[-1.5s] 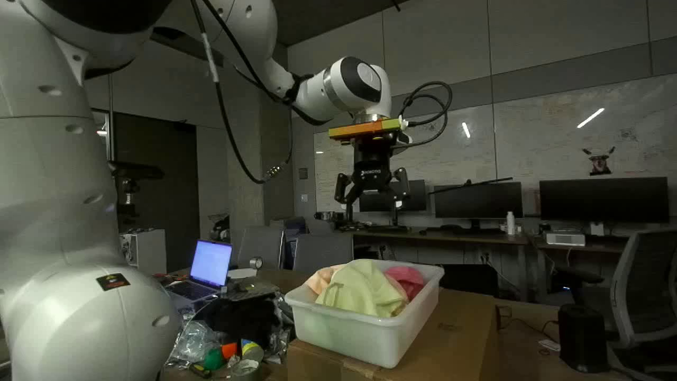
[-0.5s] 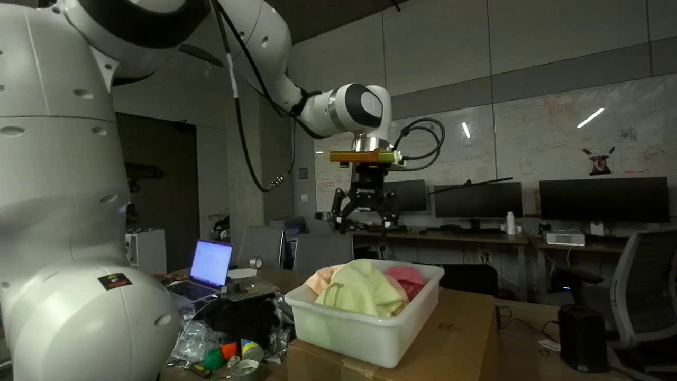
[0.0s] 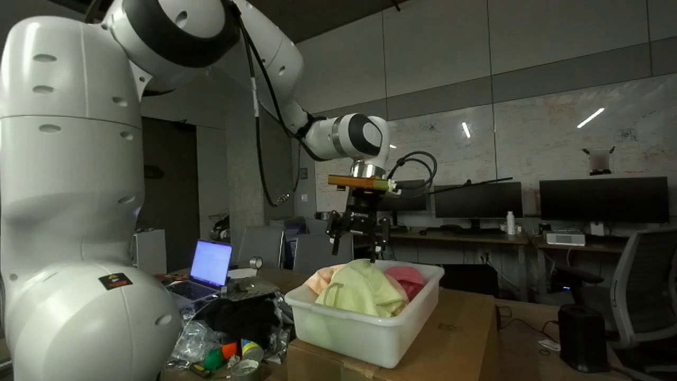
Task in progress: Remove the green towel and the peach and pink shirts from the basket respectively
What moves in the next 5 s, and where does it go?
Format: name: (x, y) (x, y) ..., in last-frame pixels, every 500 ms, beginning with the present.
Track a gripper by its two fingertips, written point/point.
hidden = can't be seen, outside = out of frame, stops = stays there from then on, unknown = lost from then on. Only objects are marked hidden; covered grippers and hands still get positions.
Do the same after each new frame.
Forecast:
light green towel: (362, 290) (362, 291) (362, 293) (361, 293) (360, 292) (363, 279) (369, 251) (360, 231) (328, 230) (296, 229) (293, 233)
gripper: (373, 262)/(337, 256) (376, 275)/(341, 268) (378, 283)/(345, 276) (370, 293)/(349, 289) (360, 292)/(357, 291) (369, 262)/(367, 262) (378, 220)/(375, 220) (362, 200)/(359, 201) (320, 196)/(318, 197) (292, 199)/(290, 200) (291, 201)/(289, 202)

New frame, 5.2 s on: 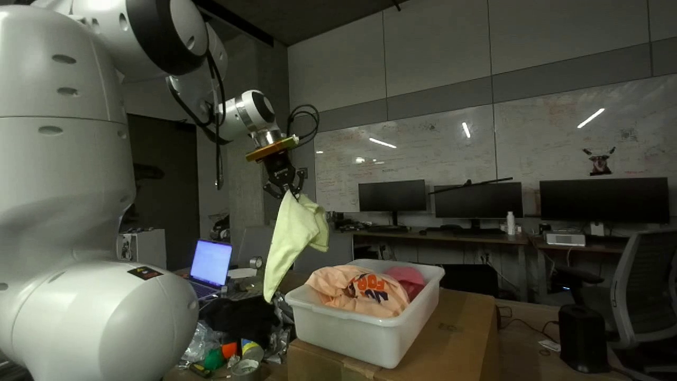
light green towel: (295, 235) (295, 298) (294, 362) (294, 379) stops
peach printed shirt: (358, 294) (358, 294) (358, 294) (358, 294) (358, 294) (358, 294) (358, 296) (358, 296) (361, 293) (367, 277) (374, 247)
gripper: (298, 206)/(294, 208) (328, 209)/(309, 221) (368, 215)/(340, 231) (388, 242)/(355, 245) (381, 261)/(350, 255) (382, 283)/(352, 274) (382, 301)/(353, 291) (379, 304)/(359, 298) (371, 298)/(367, 297) (378, 258)/(375, 257) (383, 212)/(380, 211)

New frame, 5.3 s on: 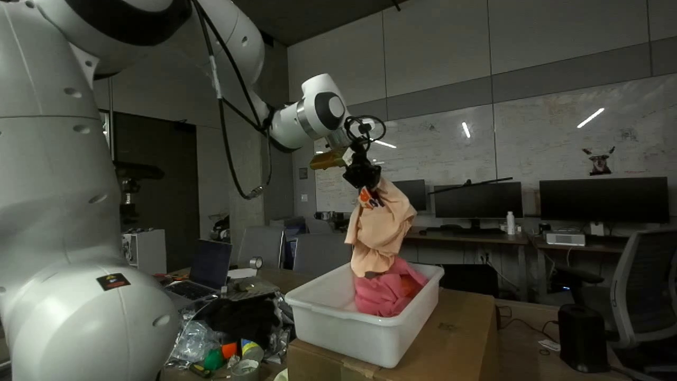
peach printed shirt: (379, 228) (338, 237) (297, 246) (288, 301) (283, 362) (281, 379) stops
gripper: (376, 198)/(373, 198) (342, 202)/(339, 202) (301, 216)/(298, 216) (286, 228)/(282, 228) (308, 237)/(284, 242) (346, 226)/(315, 237) (383, 227)/(351, 233) (390, 247)/(361, 246) (394, 263)/(366, 260) (396, 277)/(366, 273) (398, 284)/(368, 280)

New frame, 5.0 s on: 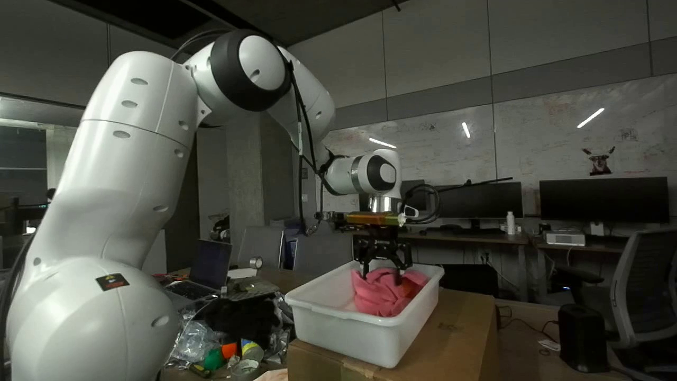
pink shirt: (388, 291) (388, 292) (388, 294) (387, 295) (387, 295) (389, 290) (398, 252) (392, 218) (361, 224) (323, 238) (288, 299)
gripper: (398, 284)/(368, 280) (398, 288)/(366, 283) (398, 294)/(366, 289) (396, 299)/(372, 296) (389, 300)/(383, 299) (395, 285)/(391, 284) (399, 241)/(395, 241) (391, 208)/(388, 208) (360, 214)/(358, 215) (322, 227)/(319, 228) (306, 240)/(296, 244)

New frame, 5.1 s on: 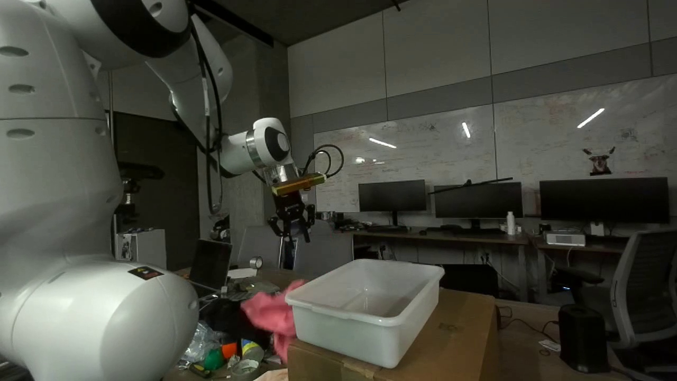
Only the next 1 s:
pink shirt: (279, 319) (286, 378) (286, 378)
gripper: (307, 241)/(294, 247) (326, 235)/(301, 248) (371, 236)/(340, 250)

